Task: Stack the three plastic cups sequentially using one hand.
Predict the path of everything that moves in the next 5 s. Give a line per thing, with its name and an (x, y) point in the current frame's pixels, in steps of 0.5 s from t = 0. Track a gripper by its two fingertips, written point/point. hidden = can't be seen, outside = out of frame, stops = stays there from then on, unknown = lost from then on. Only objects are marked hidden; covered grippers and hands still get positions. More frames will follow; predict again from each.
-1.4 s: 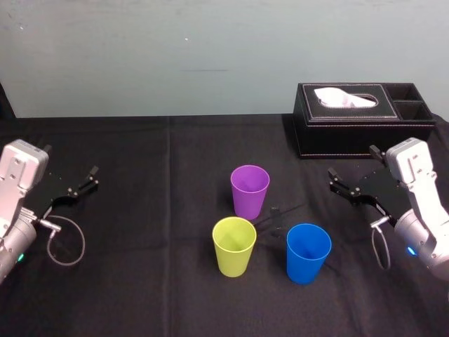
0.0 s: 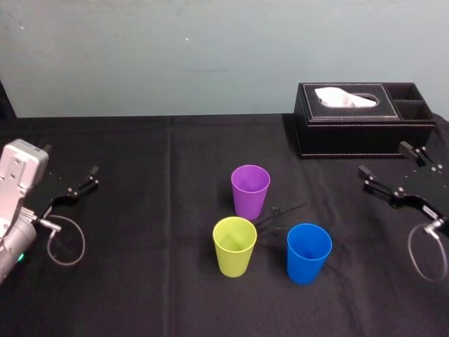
blue plastic cup: (308, 253) (308, 253) (308, 253) (308, 253) (308, 253) (308, 253) (308, 253) (308, 253) (307, 252) (308, 250) (311, 231)
robot's right gripper: (359, 165)/(397, 144) (368, 200)/(398, 169) (355, 253)/(377, 214) (338, 273)/(358, 233) (324, 276)/(343, 238) (310, 272)/(330, 237) (298, 268)/(317, 233) (288, 261)/(309, 228) (291, 258)/(307, 232) (291, 257)/(306, 233) (296, 236)/(314, 213)

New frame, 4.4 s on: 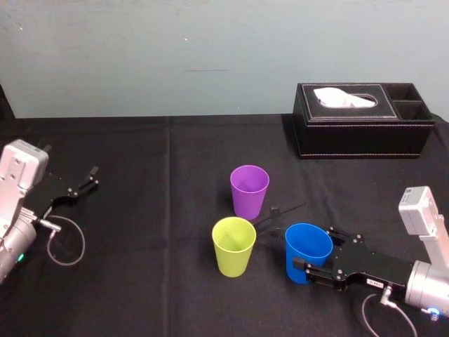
blue plastic cup: (307, 252) (311, 239) (314, 199) (292, 171) (271, 158) (260, 157) (254, 160) (252, 161) (251, 160) (248, 159) (248, 160)
robot's right gripper: (291, 257)/(306, 233) (294, 244)/(311, 221) (296, 201)/(316, 179) (273, 173)/(294, 151) (251, 158)/(273, 137) (241, 160)/(262, 140) (236, 162)/(257, 142) (233, 164)/(255, 144) (234, 160)/(256, 141) (231, 159)/(252, 140) (231, 159)/(252, 141)

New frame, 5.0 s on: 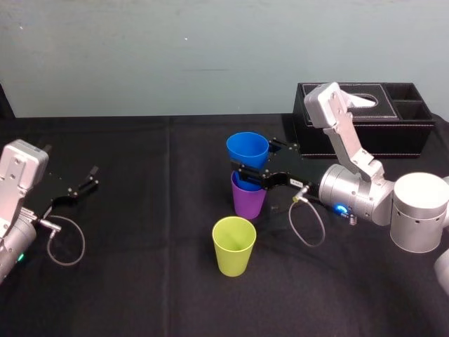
blue plastic cup: (248, 160) (248, 162) (250, 186) stops
robot's right gripper: (231, 159)/(252, 141) (231, 161)/(252, 144) (229, 165)/(257, 141) (229, 165)/(257, 141) (256, 175)/(284, 148) (271, 227)/(294, 194) (253, 255)/(274, 220) (238, 264)/(258, 228) (226, 262)/(247, 228) (218, 259)/(239, 225) (220, 254)/(236, 228)

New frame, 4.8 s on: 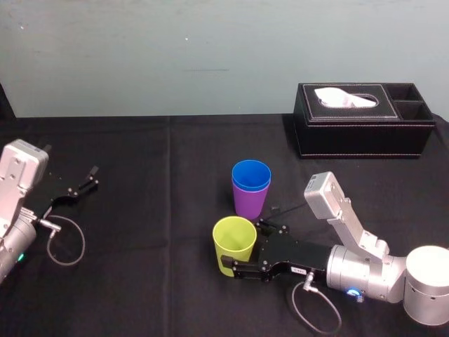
lime green plastic cup: (234, 245) (239, 239) (244, 233) (259, 206) (271, 174) (267, 154) (260, 148) (254, 150) (252, 156) (251, 165) (251, 175)
robot's right gripper: (219, 257)/(238, 226) (221, 253)/(236, 228) (224, 248)/(241, 224) (246, 214)/(265, 192) (257, 179)/(278, 158) (250, 156)/(273, 136) (243, 152)/(265, 134) (238, 154)/(260, 136) (236, 161)/(258, 142) (236, 166)/(257, 148) (233, 169)/(262, 144)

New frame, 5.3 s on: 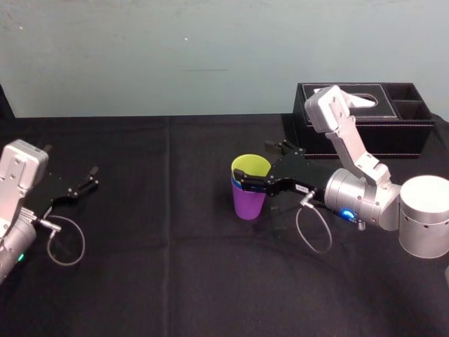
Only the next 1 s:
robot's right gripper: (233, 169)/(262, 144) (255, 157)/(286, 135) (301, 156)/(335, 137)

